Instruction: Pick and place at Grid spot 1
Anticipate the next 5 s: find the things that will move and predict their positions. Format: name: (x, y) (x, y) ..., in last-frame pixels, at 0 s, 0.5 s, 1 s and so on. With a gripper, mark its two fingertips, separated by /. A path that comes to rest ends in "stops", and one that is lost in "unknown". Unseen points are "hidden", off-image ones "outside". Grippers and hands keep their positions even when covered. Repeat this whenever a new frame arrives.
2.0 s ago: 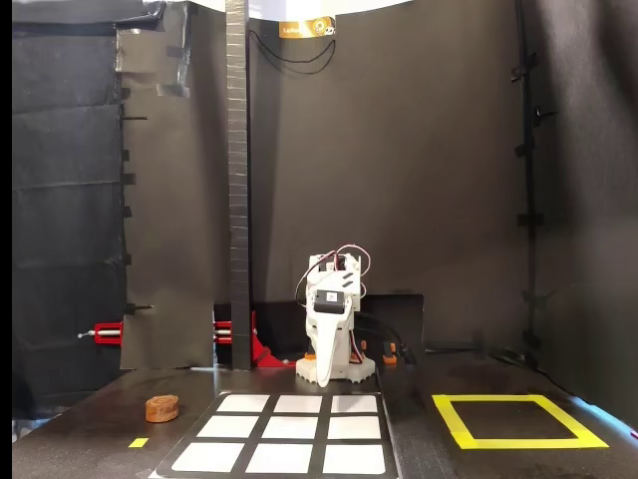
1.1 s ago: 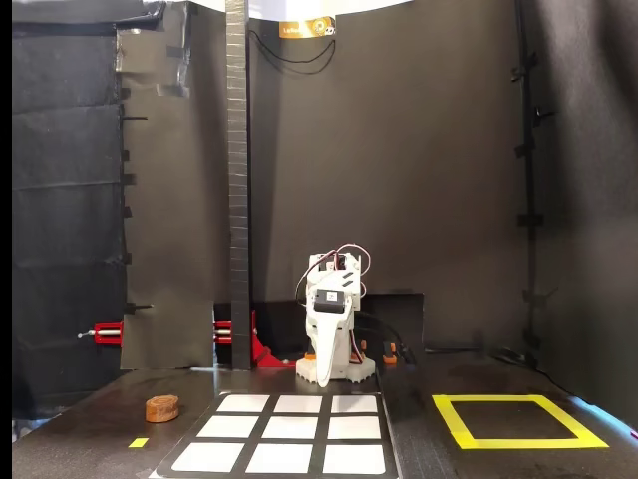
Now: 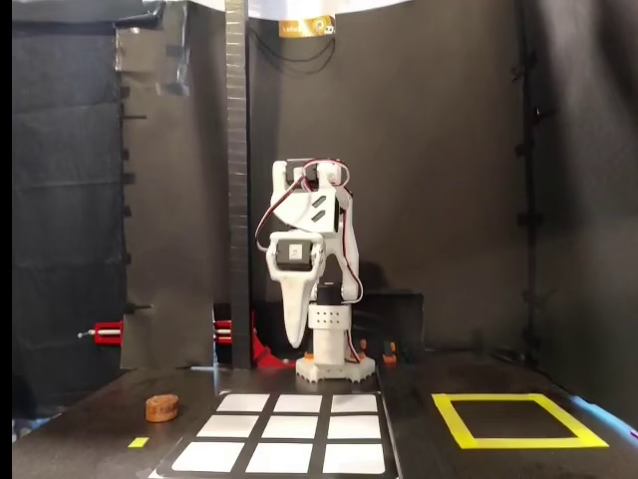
brown round wooden piece: (161, 408) (161, 408) (161, 408) (161, 408) (161, 408) (157, 408) (167, 392) (203, 344) (278, 352) (316, 365) (339, 399)
gripper: (293, 356)/(293, 356) (270, 368)/(270, 368) (184, 367)/(184, 367) (145, 373)/(167, 381) (132, 415)/(174, 434) (138, 437)/(160, 446) (150, 403)/(171, 410) (179, 361)/(200, 367) (282, 360)/(291, 370) (300, 351)/(298, 360) (340, 453)/(349, 476)

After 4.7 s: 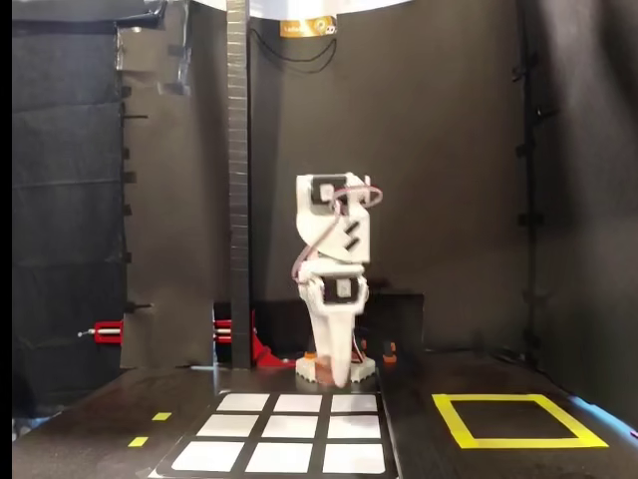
brown round wooden piece: (331, 370) (344, 419) (352, 448) stops
gripper: (323, 392)/(327, 405) (341, 475)/outside (340, 473)/outside (321, 363)/(329, 372) (292, 361)/(267, 367) (291, 351)/(291, 351) (322, 328)/(322, 328) (326, 370)/(326, 370) (330, 385)/(330, 385) stops

